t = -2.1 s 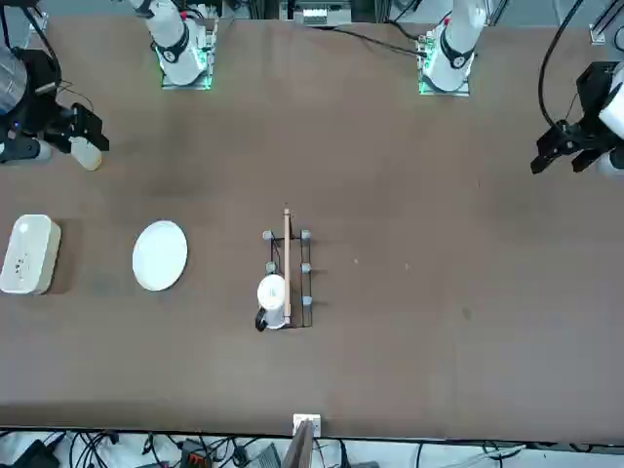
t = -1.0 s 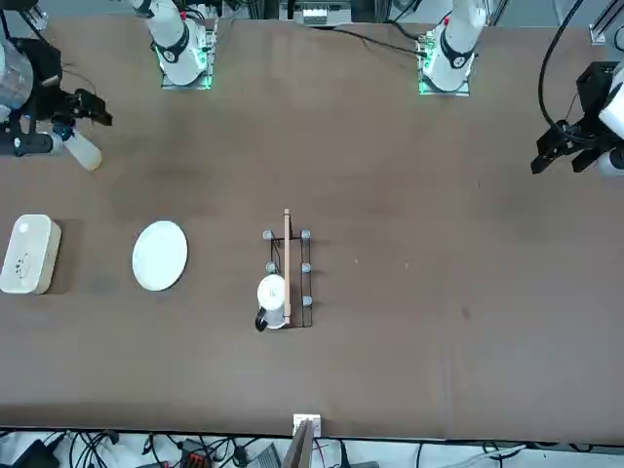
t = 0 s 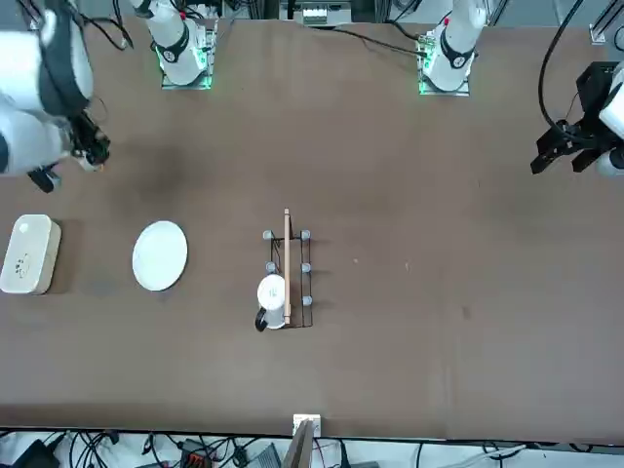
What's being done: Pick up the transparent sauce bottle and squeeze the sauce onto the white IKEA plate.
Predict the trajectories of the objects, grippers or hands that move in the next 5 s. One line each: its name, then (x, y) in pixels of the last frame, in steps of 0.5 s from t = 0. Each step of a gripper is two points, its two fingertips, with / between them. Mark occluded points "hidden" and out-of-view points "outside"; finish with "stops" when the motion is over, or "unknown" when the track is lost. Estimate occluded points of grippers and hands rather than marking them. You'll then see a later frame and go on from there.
transparent sauce bottle with blue cap: (78, 146) hidden (78, 146) (78, 146) (78, 146) (78, 146) (78, 148) (77, 150) (76, 156) (68, 184) hidden
left gripper: (107, 142)/(101, 163) (97, 148)/(92, 177) (93, 154)/(81, 181) (90, 150)/(73, 178) (86, 142)/(66, 173) (84, 142)/(68, 163) (84, 143)/(69, 162) (83, 144)/(69, 163) (81, 150)/(68, 170) (72, 175)/(60, 197) (81, 193)/(73, 216)

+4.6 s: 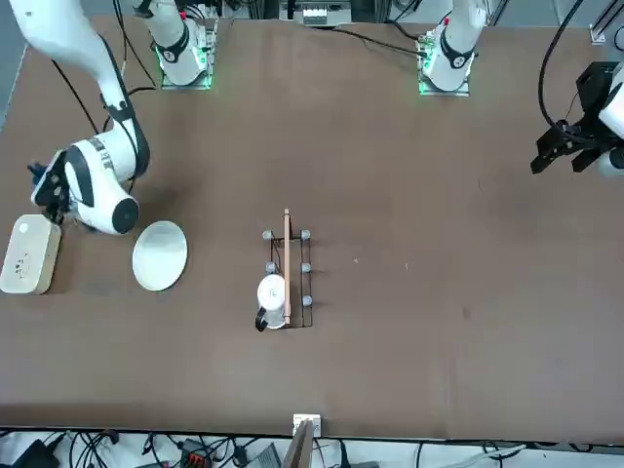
transparent sauce bottle with blue cap: (66, 191) hidden hidden (149, 218) (182, 210) (197, 212) (196, 217) (188, 222) (189, 218) (181, 210) (173, 204)
left gripper: (70, 182)/(58, 204) (85, 196)/(78, 220) (106, 207)/(106, 233) (149, 206)/(155, 233) (179, 198)/(190, 224) (190, 202)/(205, 224) (187, 210)/(204, 229) (179, 216)/(197, 233) (179, 212)/(199, 229) (172, 204)/(193, 221) (164, 198)/(186, 214)

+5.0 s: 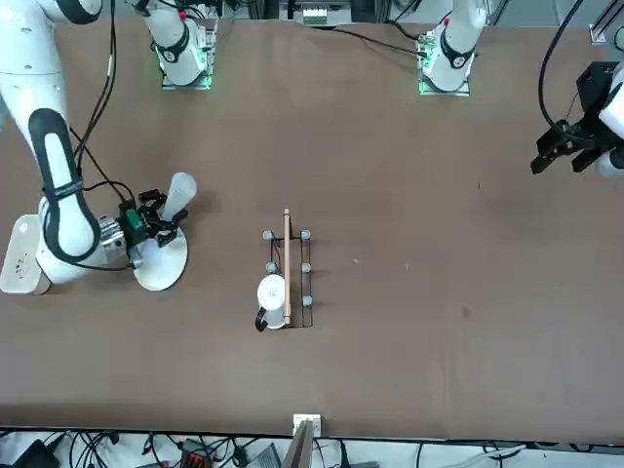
transparent sauce bottle with blue cap: (173, 204) (163, 207) (161, 214) (159, 222) (160, 232) (169, 240) (180, 243) (186, 242) (182, 231) (175, 225) (175, 227)
left gripper: (164, 198)/(186, 214) (154, 199)/(176, 216) (152, 206)/(174, 224) (149, 214)/(171, 232) (149, 223)/(170, 243) (159, 232)/(178, 252) (169, 234)/(186, 255) (177, 232)/(193, 254) (175, 220)/(193, 240) (166, 214)/(185, 234) (168, 216)/(184, 237)

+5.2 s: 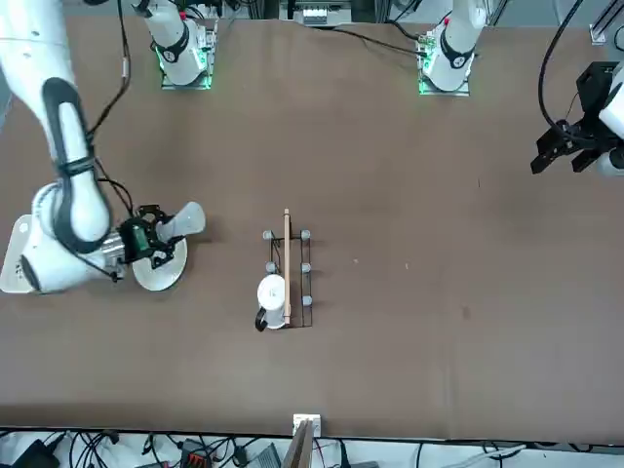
transparent sauce bottle with blue cap: (175, 227) (175, 235) (169, 241) (162, 245) (145, 242) (122, 226) (100, 204) (86, 177) (67, 154) (57, 135) (63, 136)
left gripper: (170, 217)/(183, 238) (171, 225)/(179, 248) (169, 230)/(172, 254) (162, 234)/(161, 259) (146, 232)/(142, 257) (124, 216)/(116, 241) (103, 193)/(92, 217) (89, 167)/(78, 190) (72, 146)/(60, 168) (62, 128)/(50, 147) (69, 129)/(57, 148)

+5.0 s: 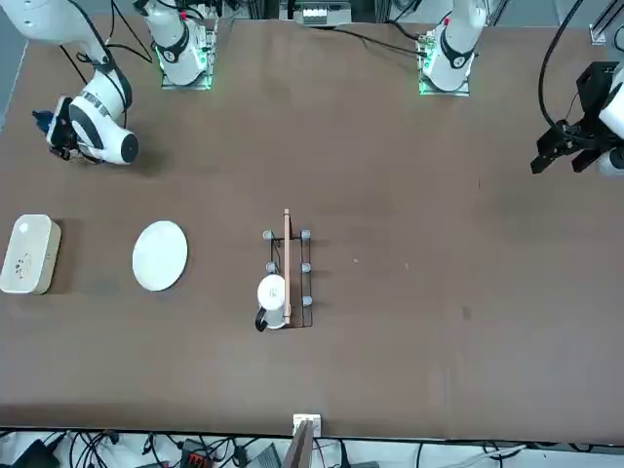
left gripper: (69, 129)/(57, 148) (73, 130)/(60, 149) (76, 125)/(57, 152) (78, 125)/(59, 153) (80, 126)/(62, 154) (85, 129)/(69, 158) (91, 141)/(76, 169) (105, 170)/(92, 198) (129, 200)/(120, 229) (154, 219)/(152, 249) (172, 233)/(172, 264)

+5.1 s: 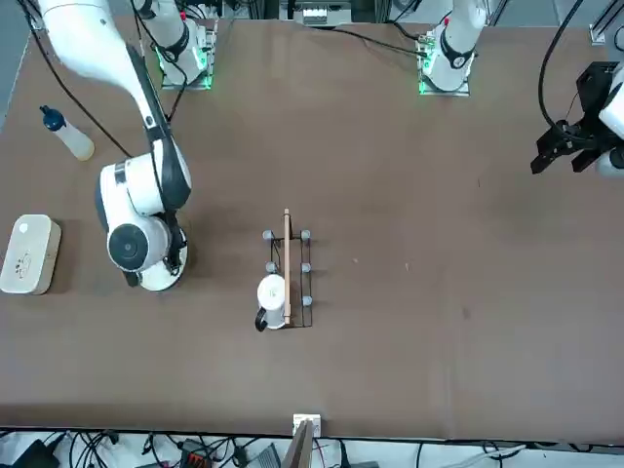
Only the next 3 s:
left gripper: (175, 236)/(175, 267) (171, 227)/(171, 252) (148, 204)/(131, 212) (123, 174)/(86, 176) (112, 154)/(72, 164) (103, 135)/(63, 143) (91, 128)/(50, 136)

